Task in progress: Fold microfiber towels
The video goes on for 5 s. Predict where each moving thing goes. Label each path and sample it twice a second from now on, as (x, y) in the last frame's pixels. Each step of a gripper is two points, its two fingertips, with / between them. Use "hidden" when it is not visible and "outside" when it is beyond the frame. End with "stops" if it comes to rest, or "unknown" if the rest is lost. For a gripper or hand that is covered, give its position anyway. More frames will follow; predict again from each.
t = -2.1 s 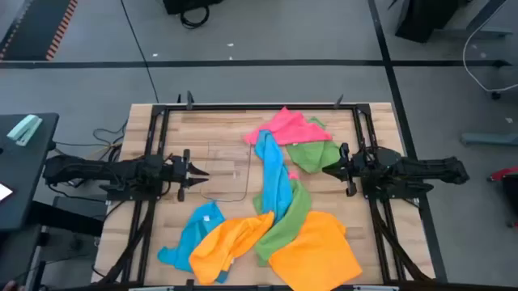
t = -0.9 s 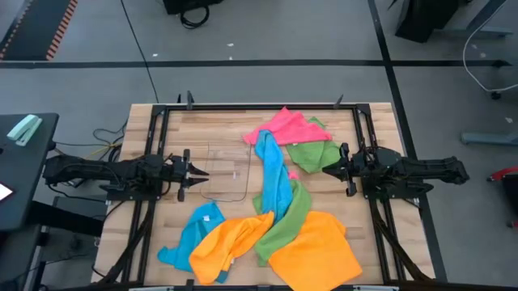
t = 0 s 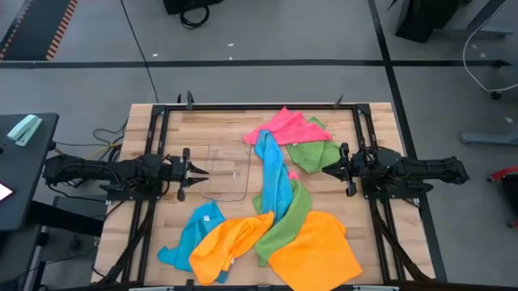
robot's left gripper: (210, 174)/(209, 179) (207, 167)/(206, 172) (205, 162)/(203, 165) (201, 148)/(199, 150) (199, 142)/(197, 143) (199, 152)/(197, 152) (201, 160)/(199, 161) (205, 196)/(204, 197) (197, 230)/(197, 231) (183, 257)/(183, 258) (186, 262)/(187, 265)
robot's right gripper: (321, 170)/(321, 168) (321, 170)/(321, 168) (321, 170)/(321, 168) (325, 157)/(325, 156) (327, 148)/(327, 148) (327, 144)/(326, 144) (323, 146)/(323, 147) (323, 146)/(322, 146) (322, 134)/(322, 134) (303, 132)/(303, 131) (297, 137)/(297, 136)

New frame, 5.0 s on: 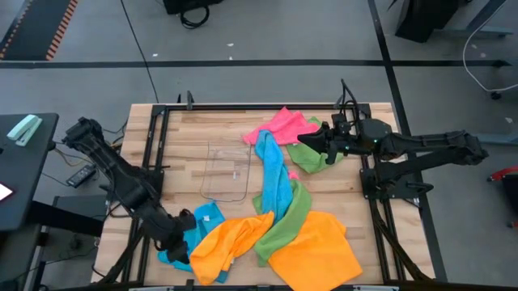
robot's left gripper: (186, 262)/(187, 265) (182, 267)/(183, 277) (184, 261)/(184, 269) (182, 250)/(184, 261) (184, 233)/(188, 237) (191, 216)/(195, 224) (194, 210)/(197, 221) (195, 213)/(196, 224) (191, 217)/(192, 224) (185, 231)/(186, 231) (185, 238)/(185, 238)
robot's right gripper: (297, 137)/(297, 136) (297, 138)/(297, 137) (297, 132)/(297, 131) (297, 129)/(297, 128) (297, 129)/(297, 129) (297, 129)/(297, 129) (297, 129)/(297, 129) (297, 130)/(297, 129) (297, 130)/(297, 129) (297, 130)/(297, 129) (298, 122)/(299, 121)

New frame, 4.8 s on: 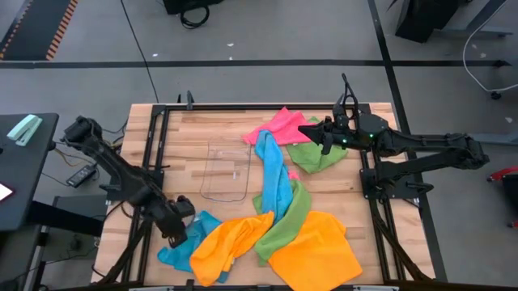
blue microfiber towel: (195, 246) (199, 230) (203, 215) (203, 199) (190, 182) (236, 167) (262, 182) (281, 177) (294, 170) (297, 160) (297, 153)
orange microfiber towel: (226, 245) (230, 246) (233, 247) stops
robot's left gripper: (184, 235)/(185, 235) (185, 235)/(185, 235) (189, 215)/(189, 215) (183, 193)/(182, 193) (186, 169)/(185, 169) (227, 161)/(227, 162) (269, 151)/(269, 152) (303, 153)/(303, 154) (310, 160)/(310, 161) (307, 135)/(308, 136) (306, 123)/(307, 123)
robot's right gripper: (298, 127)/(298, 126) (299, 121)/(299, 120) (299, 119)/(299, 118) (298, 123)/(299, 122) (292, 118)/(292, 117) (286, 119)/(286, 117) (306, 122)/(307, 121) (327, 132)/(326, 130) (324, 144)/(324, 142) (323, 136)/(324, 134) (321, 137)/(322, 135)

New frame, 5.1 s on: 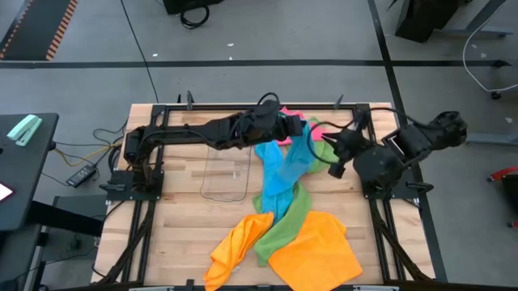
blue microfiber towel: (297, 152) (293, 148) (292, 144) (291, 142) (290, 140) (289, 138) (290, 138) (293, 139) (308, 158) (303, 167) (298, 165)
robot's left gripper: (305, 122)/(306, 122) (304, 115)/(304, 115) (303, 114)/(304, 113) (303, 114)/(304, 114) (302, 109)/(303, 109) (304, 106)/(304, 106) (307, 105)/(308, 105) (308, 113)/(310, 113) (305, 144)/(306, 145) (288, 170)/(291, 176) (283, 176)/(289, 187)
robot's right gripper: (322, 135)/(323, 133) (319, 137)/(322, 132) (316, 136)/(325, 120) (307, 147)/(316, 131) (299, 136)/(311, 122) (297, 131)/(307, 119) (297, 130)/(302, 122) (310, 135)/(310, 135) (328, 167)/(328, 166) (325, 176)/(325, 175) (315, 170)/(315, 170)

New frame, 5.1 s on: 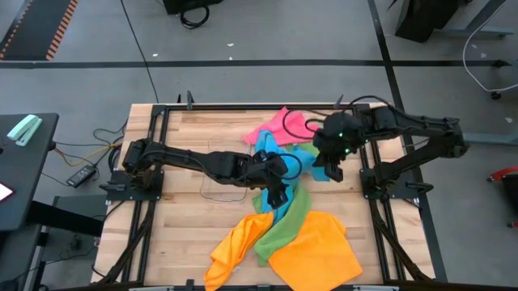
blue microfiber towel: (297, 165) (295, 161) (295, 159) (294, 159) (296, 162) (299, 165) (301, 161) (302, 152) (304, 142) (303, 136) (308, 111)
robot's left gripper: (283, 175)/(289, 187) (279, 161)/(288, 175) (279, 154)/(289, 167) (278, 155)/(284, 164) (282, 159)/(283, 160) (284, 164)/(284, 165) (290, 153)/(290, 154) (293, 135)/(293, 135) (296, 121)/(296, 122) (294, 113)/(294, 113) (292, 90)/(292, 91)
robot's right gripper: (312, 166)/(312, 165) (309, 147)/(309, 147) (304, 146)/(304, 145) (303, 146)/(303, 145) (303, 148)/(303, 148) (310, 157)/(309, 157) (313, 156)/(313, 155) (320, 144)/(320, 144) (322, 134)/(321, 133) (319, 128)/(319, 128) (326, 99)/(326, 98)

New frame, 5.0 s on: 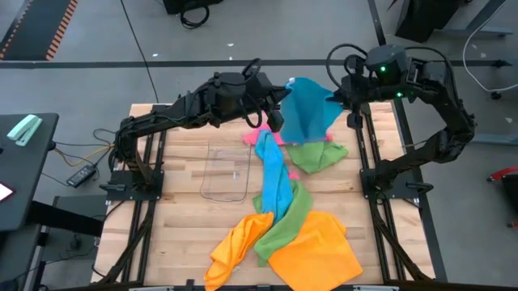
blue microfiber towel: (308, 111) (311, 124) (312, 145) (312, 171) (309, 191) (298, 186) (295, 184) (295, 188) (296, 190) stops
robot's left gripper: (292, 90)/(292, 91) (288, 105)/(289, 106) (284, 126)/(284, 126) (279, 155)/(279, 156) (273, 165)/(273, 165) (268, 155)/(268, 156) (267, 153)/(267, 154) (265, 167)/(265, 169) (272, 182)/(273, 185) (267, 194)/(268, 201) (283, 201)/(283, 207)
robot's right gripper: (326, 99)/(326, 98) (334, 108)/(334, 108) (337, 135)/(336, 135) (353, 173)/(353, 172) (341, 172)/(340, 171) (330, 165)/(330, 164) (326, 151)/(326, 150) (320, 158)/(320, 158) (315, 164)/(315, 163) (320, 166)/(320, 165) (313, 169)/(313, 168)

